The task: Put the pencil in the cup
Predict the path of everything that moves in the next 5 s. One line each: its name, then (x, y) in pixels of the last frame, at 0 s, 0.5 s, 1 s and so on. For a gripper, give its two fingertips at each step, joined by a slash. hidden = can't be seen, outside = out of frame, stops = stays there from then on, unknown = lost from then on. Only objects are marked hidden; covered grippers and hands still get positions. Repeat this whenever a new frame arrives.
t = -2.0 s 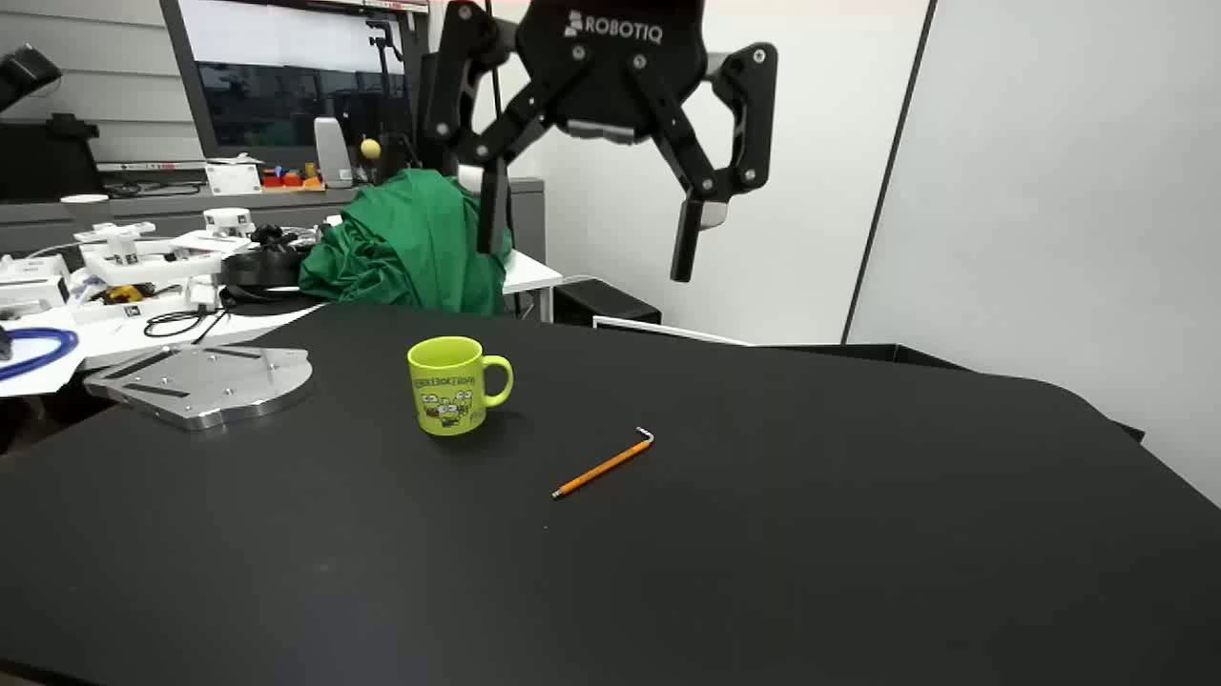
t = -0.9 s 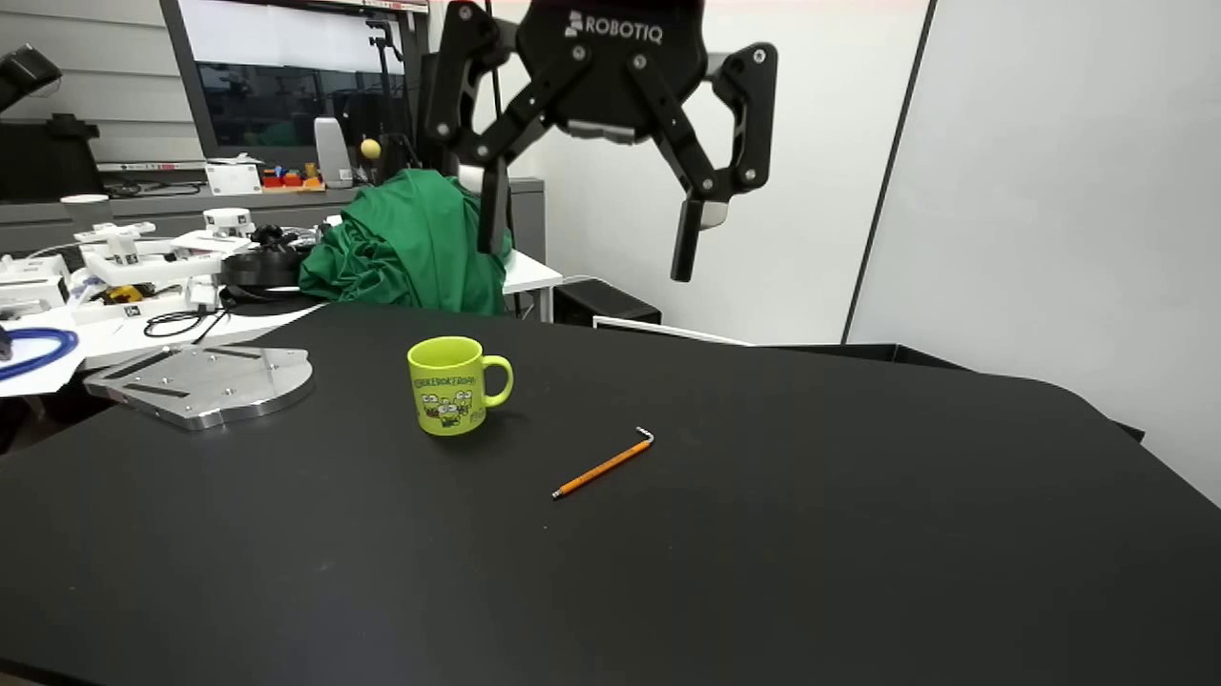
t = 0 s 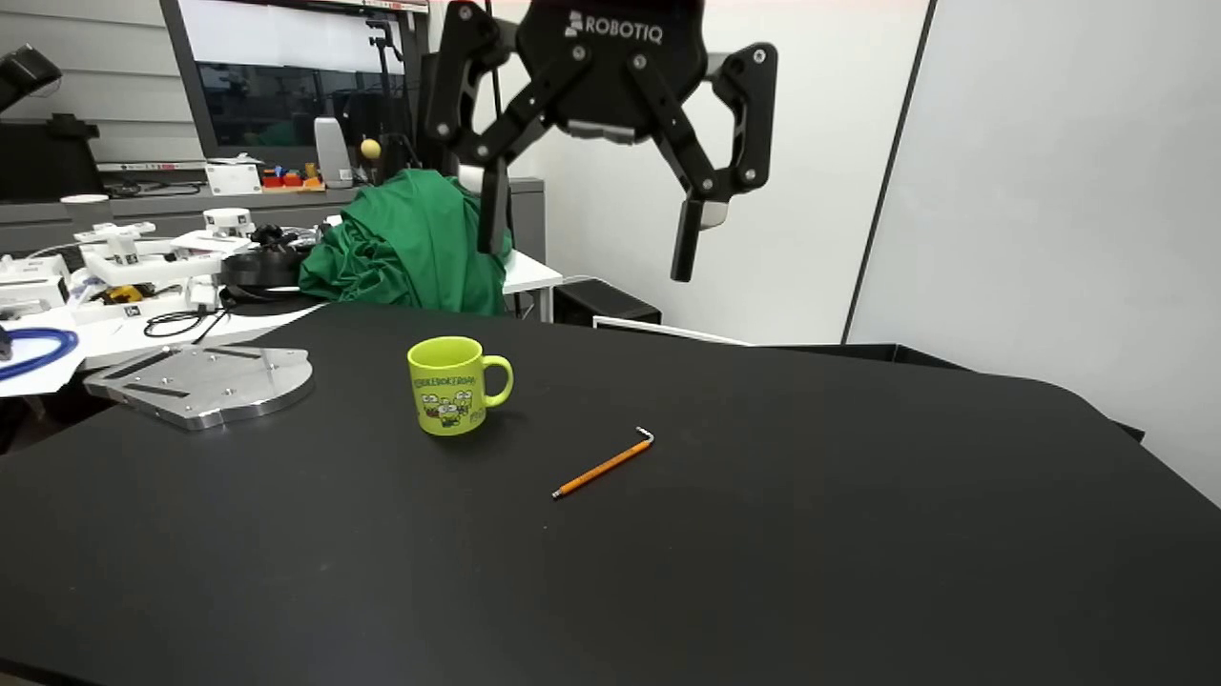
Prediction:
gripper: (671, 278)/(499, 253) (671, 278)/(499, 253) (691, 279)/(568, 256) (680, 289)/(601, 260) (695, 346)/(641, 318) (676, 418)/(630, 386) (669, 436)/(620, 402) (663, 447)/(612, 412) (662, 456)/(610, 421) (660, 469)/(608, 434) (651, 474)/(615, 450)

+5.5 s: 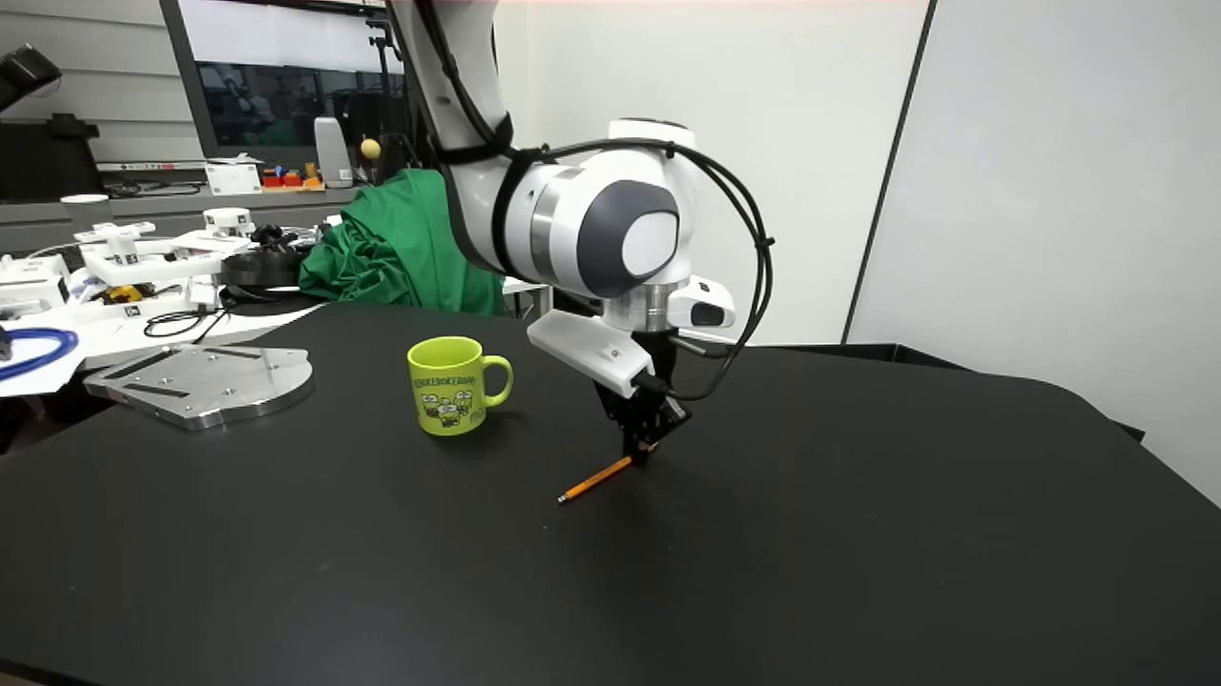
orange pencil-like hex key: (609, 473) (616, 455) (603, 389) (570, 310) (504, 219) (483, 189) (465, 227) (446, 246) (434, 269) (434, 296) (438, 317)
gripper: (638, 460)/(632, 456) (646, 455)/(641, 451) (635, 393)/(630, 389) (601, 340)/(597, 335) (522, 266)/(520, 262) (491, 233)/(491, 229) (469, 266)/(469, 263) (447, 287)/(447, 284) (440, 305)/(440, 302) (438, 332)/(438, 329) (443, 353)/(443, 350)

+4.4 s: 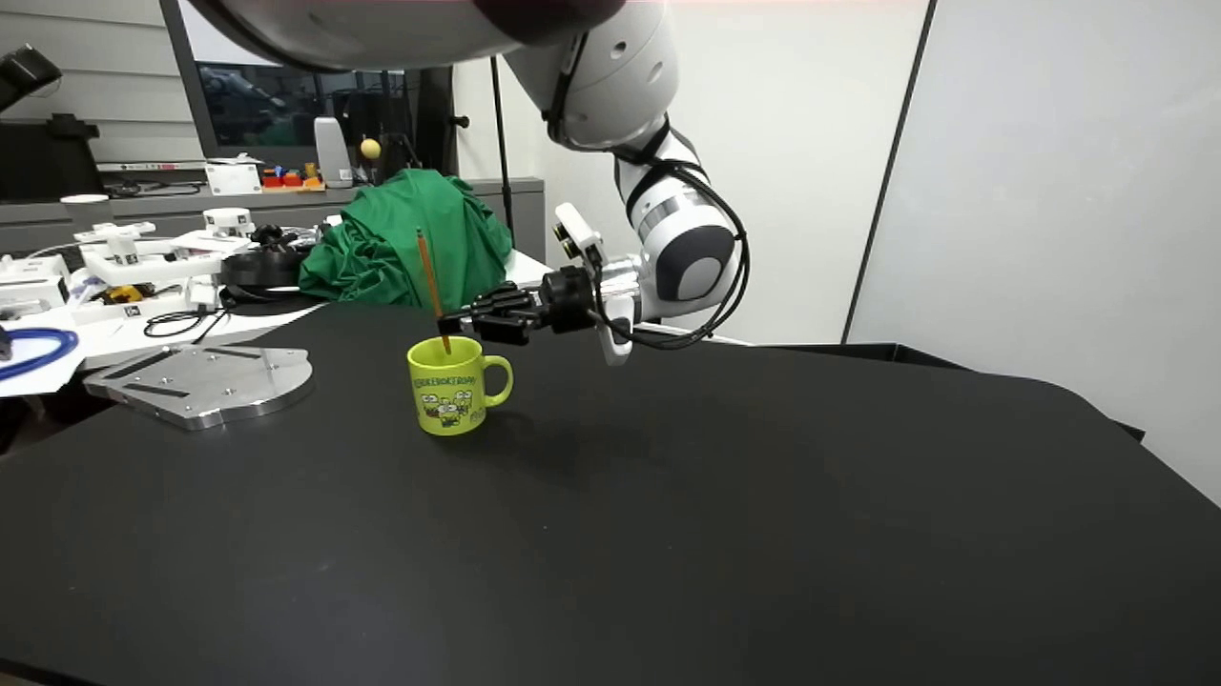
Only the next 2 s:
orange pencil-like hex key: (433, 292) (437, 313) (444, 333) (452, 352) (460, 370)
gripper: (438, 328)/(438, 324) (442, 350)/(442, 346) (443, 358)/(444, 343) (455, 317)/(452, 287) (461, 239)/(452, 206)

